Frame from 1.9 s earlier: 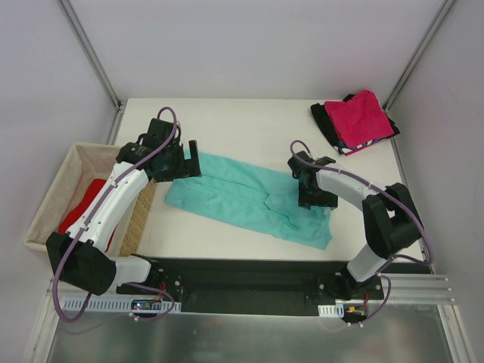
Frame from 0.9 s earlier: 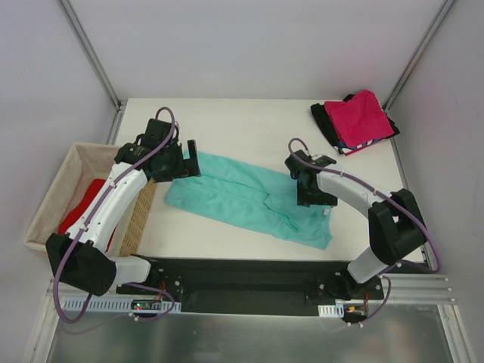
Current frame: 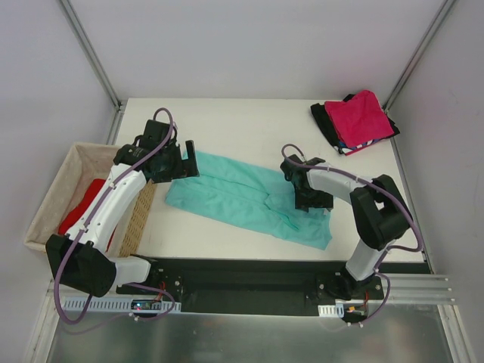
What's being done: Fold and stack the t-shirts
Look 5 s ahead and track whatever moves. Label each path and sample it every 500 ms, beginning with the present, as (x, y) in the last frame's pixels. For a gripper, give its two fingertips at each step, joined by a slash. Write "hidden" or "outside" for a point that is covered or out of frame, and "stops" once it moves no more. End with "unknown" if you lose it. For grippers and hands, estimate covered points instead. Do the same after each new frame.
teal t-shirt: (250, 199) (251, 196) (251, 190) (252, 186) (252, 182) (251, 179) (251, 177) (250, 175) stops
robot's left gripper: (171, 179)/(198, 174) (170, 178)/(197, 173) (169, 178)/(196, 173) (167, 178)/(194, 173) (167, 178)/(194, 173) (167, 178)/(194, 173) (167, 178)/(194, 173) (167, 178)/(194, 173) (168, 180)/(195, 175) (173, 182)/(199, 178) (165, 186)/(192, 186)
robot's right gripper: (309, 209)/(330, 209) (311, 204)/(330, 203) (310, 194)/(329, 193) (311, 184)/(329, 183) (311, 173)/(330, 170) (308, 161)/(325, 158) (310, 158)/(328, 153) (304, 151)/(326, 147) (297, 147)/(319, 144) (304, 127)/(333, 127) (293, 159)/(322, 157)

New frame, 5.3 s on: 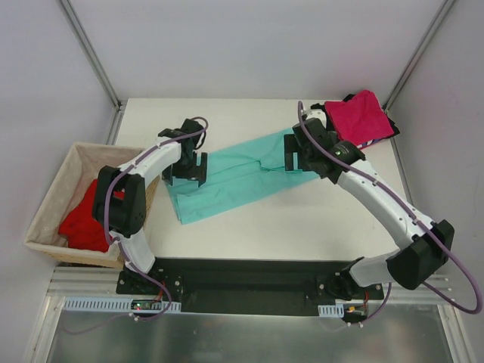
teal t-shirt: (247, 175) (247, 175) (247, 175) (247, 175) (247, 175) (247, 175) (247, 175) (250, 177) (257, 184) (267, 192) (273, 190)
robot's left gripper: (172, 183)/(198, 185) (175, 186)/(199, 187) (185, 185)/(208, 184) (190, 194)/(213, 191) (188, 201)/(211, 196) (187, 205)/(209, 199) (184, 207)/(206, 200) (191, 212)/(213, 205) (217, 231)/(239, 226) (253, 256)/(277, 257) (264, 242)/(288, 246)
robot's right gripper: (292, 162)/(321, 160) (296, 160)/(326, 159) (296, 162)/(326, 161) (295, 164)/(325, 162) (293, 165)/(323, 163) (294, 165)/(323, 163) (296, 164)/(326, 162) (300, 165)/(330, 163) (301, 166)/(331, 164) (305, 169)/(336, 168) (308, 171)/(340, 170)

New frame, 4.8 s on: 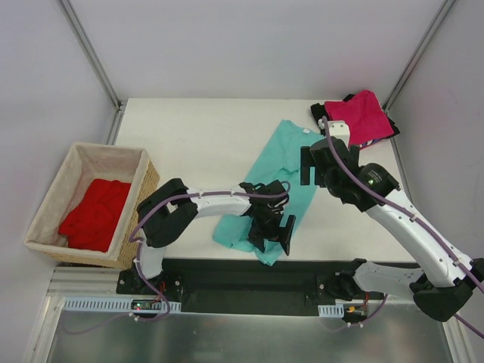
robot's left gripper: (264, 250)/(288, 253) (266, 230)/(291, 236) (263, 199)/(288, 205) (187, 181)/(214, 177) (167, 194)/(193, 186) (169, 196)/(194, 189) (172, 197)/(196, 189) (170, 195)/(195, 188) (169, 195)/(194, 188) stops
robot's right gripper: (308, 171)/(339, 170) (306, 172)/(337, 170) (305, 165)/(336, 163) (294, 139)/(318, 138) (283, 129)/(305, 132) (265, 113)/(281, 122) (270, 118)/(286, 129) (272, 113)/(287, 125) (268, 111)/(281, 124) (254, 109)/(266, 123) (236, 110)/(246, 124)

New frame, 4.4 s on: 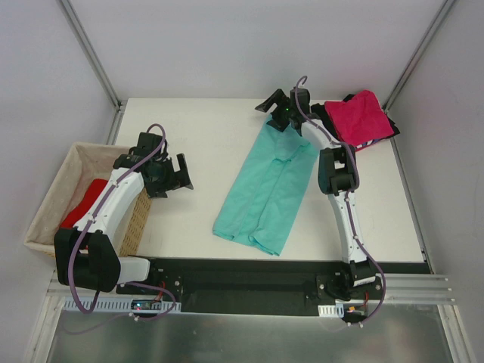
teal t-shirt: (268, 186) (267, 185) (267, 184) (267, 184) (267, 184) (267, 184) (260, 181) (255, 179) stops
robot's left gripper: (167, 195)/(192, 187) (167, 194)/(192, 186) (179, 173)/(202, 165) (250, 123)/(267, 119) (263, 143)/(277, 135) (256, 143)/(270, 134) (248, 141)/(261, 130) (235, 140)/(249, 128) (229, 138)/(246, 128) (206, 150)/(229, 145) (187, 214)/(210, 209)
robot's right gripper: (257, 109)/(268, 122) (237, 110)/(248, 123) (257, 106)/(276, 114) (311, 130)/(337, 132) (319, 159)/(347, 160) (318, 162)/(345, 164) (317, 163)/(344, 164) (315, 163)/(342, 165) (313, 164)/(340, 165) (298, 184)/(326, 182) (297, 215)/(323, 212)

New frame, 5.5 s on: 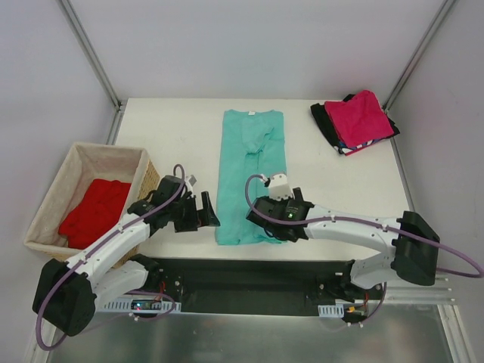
robot's left gripper: (198, 228)/(219, 223) (205, 229)/(225, 224) (210, 230)/(228, 225) (209, 238)/(227, 231) (213, 238)/(229, 229) (214, 240)/(229, 232) (214, 243)/(228, 236) (214, 244)/(228, 236) (214, 244)/(225, 238) (211, 246)/(219, 242) (210, 243)/(217, 240)
robot's right gripper: (278, 213)/(298, 208) (274, 189)/(297, 188) (274, 231)/(290, 233) (279, 235)/(294, 238) (277, 234)/(291, 238) (274, 235)/(284, 238) (264, 240)/(273, 242) (275, 241)/(285, 243) stops

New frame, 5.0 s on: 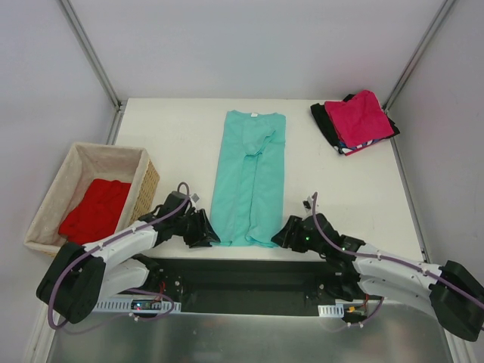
robot's left gripper: (210, 243)/(217, 240) (209, 241)/(214, 239) (208, 241)/(212, 239) (208, 241)/(212, 240) (209, 241)/(211, 240) (209, 241)/(211, 240) (209, 241)/(211, 240) (209, 242)/(211, 241) (210, 241)/(210, 241) (215, 225)/(215, 225) (222, 216)/(223, 216)
robot's right gripper: (272, 239)/(282, 242) (272, 239)/(282, 242) (271, 239)/(281, 242) (268, 238)/(277, 241) (269, 243)/(277, 245) (271, 243)/(278, 245) (271, 243)/(276, 245) (271, 243)/(274, 244) (273, 244)/(273, 244) (278, 243)/(278, 243) (273, 230)/(273, 230)

